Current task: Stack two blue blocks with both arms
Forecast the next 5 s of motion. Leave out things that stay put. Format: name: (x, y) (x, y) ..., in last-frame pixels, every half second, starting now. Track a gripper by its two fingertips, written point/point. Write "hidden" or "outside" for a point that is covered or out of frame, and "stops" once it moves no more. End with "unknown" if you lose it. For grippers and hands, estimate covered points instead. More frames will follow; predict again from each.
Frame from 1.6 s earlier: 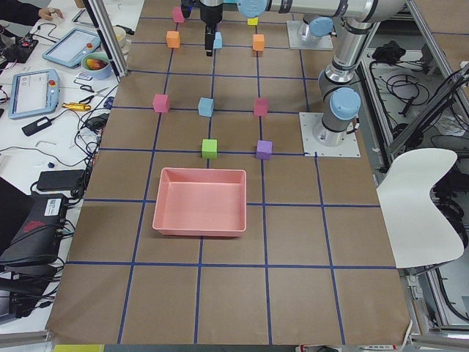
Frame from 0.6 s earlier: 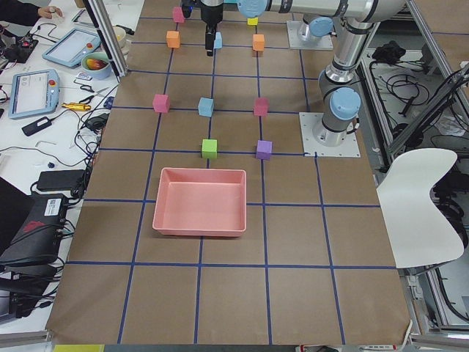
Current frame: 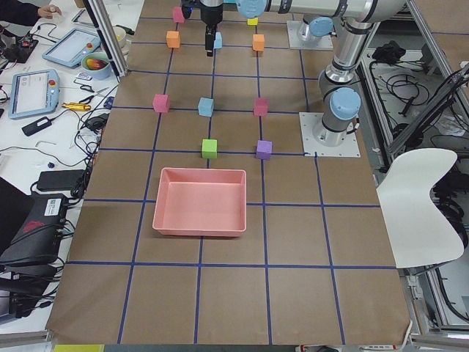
light blue block: (206, 107) (206, 107) (206, 107) (206, 107) (206, 107) (206, 107) (206, 107) (205, 104) (203, 100) (201, 96) (202, 94)
light blue block: (215, 40) (215, 40) (215, 40) (215, 40) (215, 40) (215, 39) (215, 37) (222, 44) (231, 55) (241, 67) (244, 71)
left gripper: (210, 56)/(210, 51) (208, 65)/(209, 59) (207, 75)/(207, 68) (205, 90)/(206, 83) (203, 105)/(204, 97) (203, 108)/(205, 101) (204, 111)/(205, 104) (203, 110)/(204, 102) (201, 106)/(202, 98) (199, 101)/(201, 94) (199, 99)/(201, 92)
right gripper: outside outside outside outside (218, 35)/(215, 31) (217, 37)/(215, 32) (215, 40)/(215, 34) (221, 48)/(221, 42) (230, 59)/(231, 53) (240, 71)/(240, 64) (242, 74)/(244, 67)

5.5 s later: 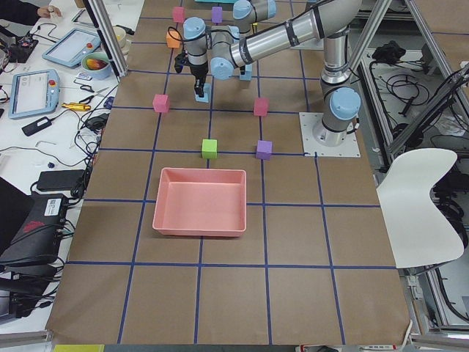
light blue block: (203, 92) (212, 85) (225, 70) (237, 57) (242, 61) (245, 62) stops
left gripper: (200, 98)/(202, 90) (210, 89)/(211, 82) (223, 75)/(224, 68) (237, 61)/(237, 55) (242, 65)/(242, 58) (244, 66)/(244, 59) (244, 65)/(245, 59) (240, 63)/(241, 57) (236, 60)/(238, 54) (231, 59)/(233, 53) (223, 58)/(225, 52)
right gripper: (243, 75)/(245, 67) (232, 52)/(234, 46) (224, 32)/(226, 26) (218, 15)/(219, 10) outside outside outside outside outside outside outside

